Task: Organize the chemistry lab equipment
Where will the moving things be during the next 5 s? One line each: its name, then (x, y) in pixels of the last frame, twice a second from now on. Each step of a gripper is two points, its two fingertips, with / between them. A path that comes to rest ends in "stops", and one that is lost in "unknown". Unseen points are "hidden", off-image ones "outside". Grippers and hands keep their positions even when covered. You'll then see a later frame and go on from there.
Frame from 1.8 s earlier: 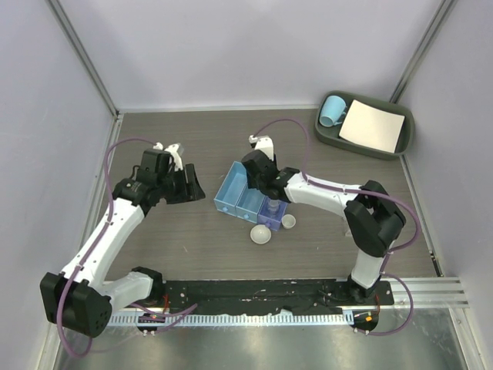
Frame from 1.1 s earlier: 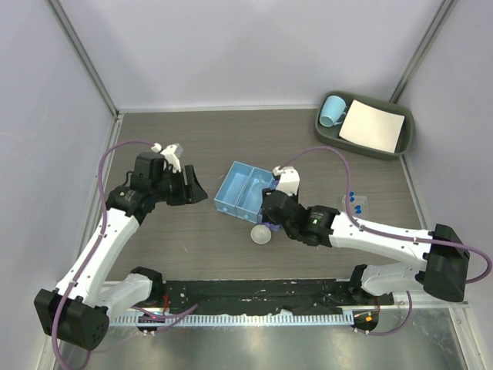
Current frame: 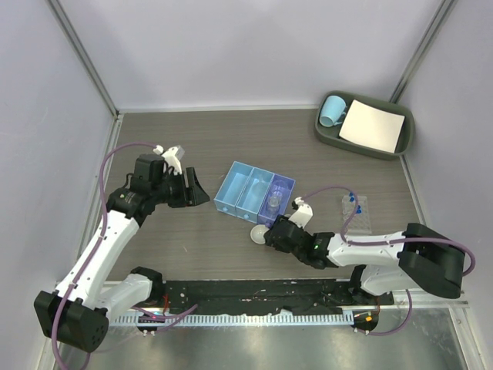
wide white dish: (260, 234) (249, 241) (242, 229) (238, 204) (234, 179) (232, 188) (231, 195) stops
robot's right gripper: (266, 235)/(276, 238) (265, 238)/(265, 238) (237, 244)/(238, 244) (251, 197)/(251, 197) (241, 172)/(241, 172) (237, 183)/(237, 182) (236, 191)/(236, 191) (236, 190)/(240, 183) (247, 160)/(256, 153) (287, 194)/(303, 193) (293, 219)/(307, 221)

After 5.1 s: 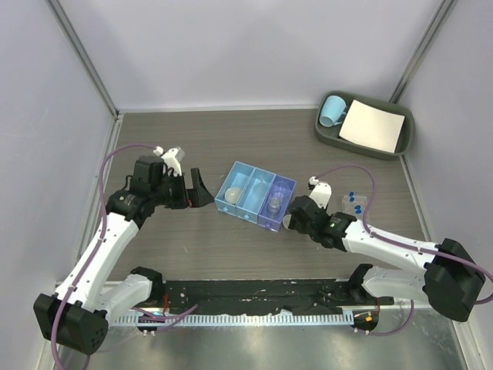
small white crucible: (289, 221) (289, 221) (289, 221) (290, 210) (271, 178) (240, 169) stops
robot's right gripper: (293, 219)/(307, 222) (292, 219)/(302, 221) (294, 221)/(295, 221) (300, 212)/(301, 212) (276, 174)/(277, 174) (243, 168)/(244, 167) (246, 169)/(247, 169) (243, 171)/(244, 170) (239, 171)/(245, 169) (244, 152)/(252, 150) (270, 143)/(299, 139)

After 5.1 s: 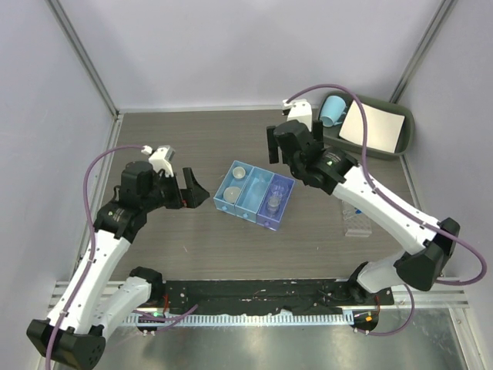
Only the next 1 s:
robot's left gripper: (185, 193)/(209, 193) (168, 187)/(194, 184) (162, 186)/(189, 181)
robot's right gripper: (278, 147)/(308, 144) (309, 153)/(342, 154) (313, 161)/(347, 162)

